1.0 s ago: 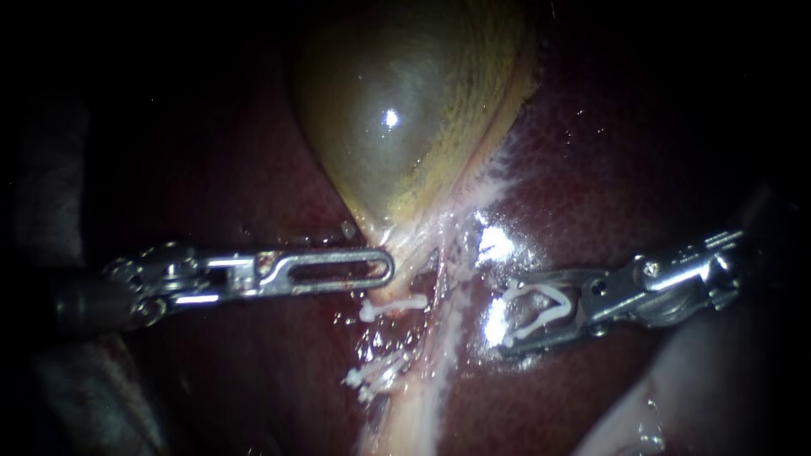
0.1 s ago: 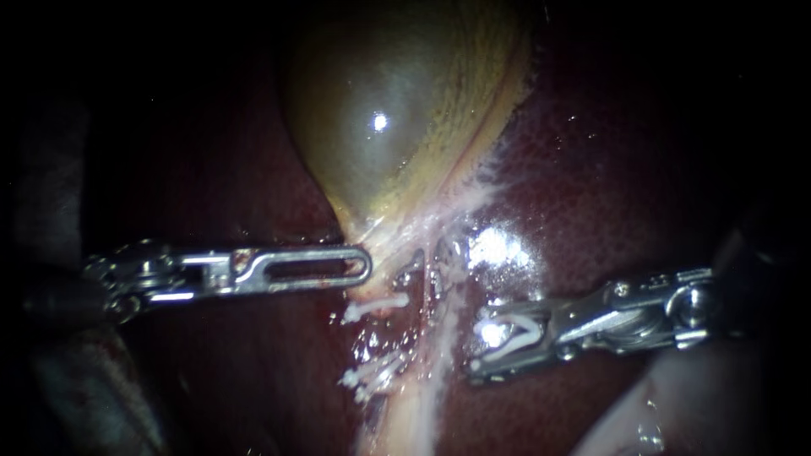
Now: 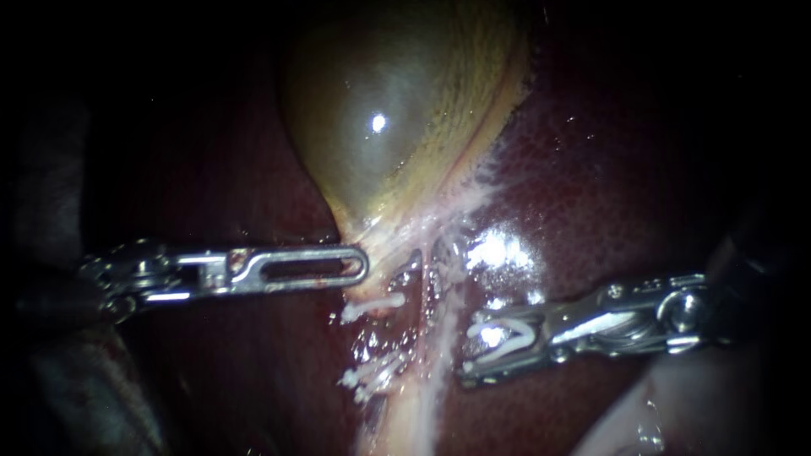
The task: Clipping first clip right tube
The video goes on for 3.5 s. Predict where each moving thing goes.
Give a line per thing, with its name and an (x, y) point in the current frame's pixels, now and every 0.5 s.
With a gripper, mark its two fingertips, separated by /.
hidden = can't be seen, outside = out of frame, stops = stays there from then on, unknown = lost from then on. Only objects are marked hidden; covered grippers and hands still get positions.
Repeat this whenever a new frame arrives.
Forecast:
white surgical clip: (502, 337) (461, 343) (450, 334) (444, 332) (431, 333) (412, 344) (401, 354) (393, 355)
left gripper: (367, 261)/(362, 267) (346, 256)/(341, 262) (345, 261)/(340, 267) (345, 263)/(340, 269) stops
right gripper: (471, 318)/(461, 379) (431, 331)/(418, 379) (422, 320)/(408, 366) (416, 319)/(405, 363) (404, 321)/(392, 364) (389, 334)/(374, 374) (379, 348)/(366, 377) (365, 353)/(362, 362)

